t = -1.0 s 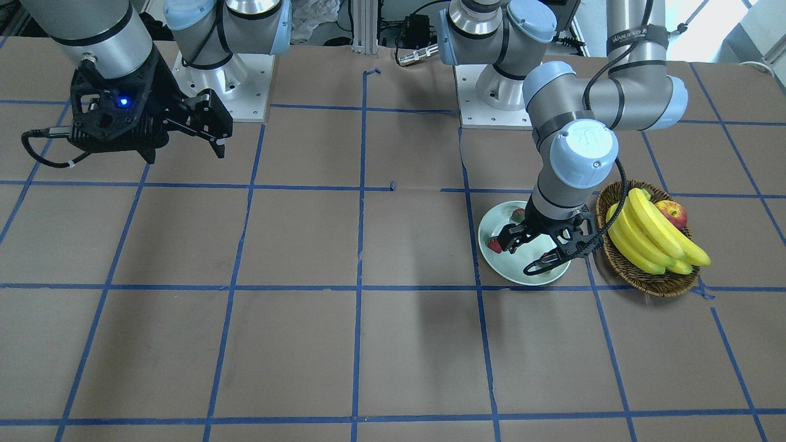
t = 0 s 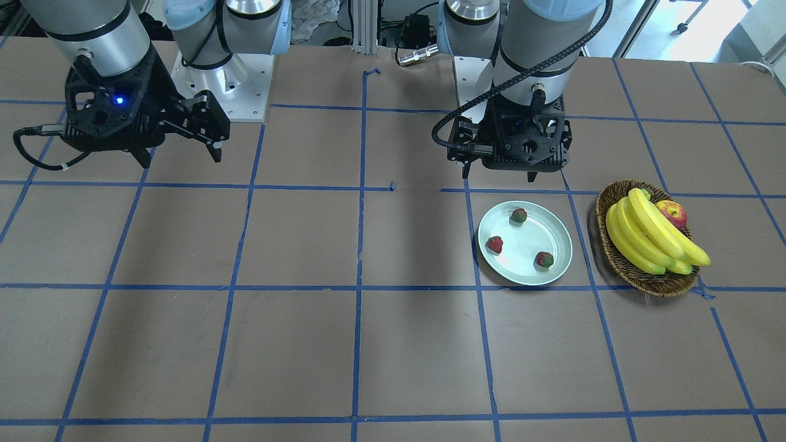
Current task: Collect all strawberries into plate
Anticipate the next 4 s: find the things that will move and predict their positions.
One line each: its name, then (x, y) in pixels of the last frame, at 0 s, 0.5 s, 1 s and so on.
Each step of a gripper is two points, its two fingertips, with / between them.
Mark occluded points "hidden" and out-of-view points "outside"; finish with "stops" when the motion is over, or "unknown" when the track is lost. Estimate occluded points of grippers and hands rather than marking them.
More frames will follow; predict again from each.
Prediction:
robot's left gripper: (529, 177)/(470, 175) (519, 170)/(459, 163) (512, 178)/(451, 166) (519, 180)/(460, 169) (528, 190)/(467, 180) (532, 173)/(472, 163) (543, 166)/(483, 158) stops
robot's right gripper: (217, 157)/(152, 162) (204, 160)/(135, 164) stops

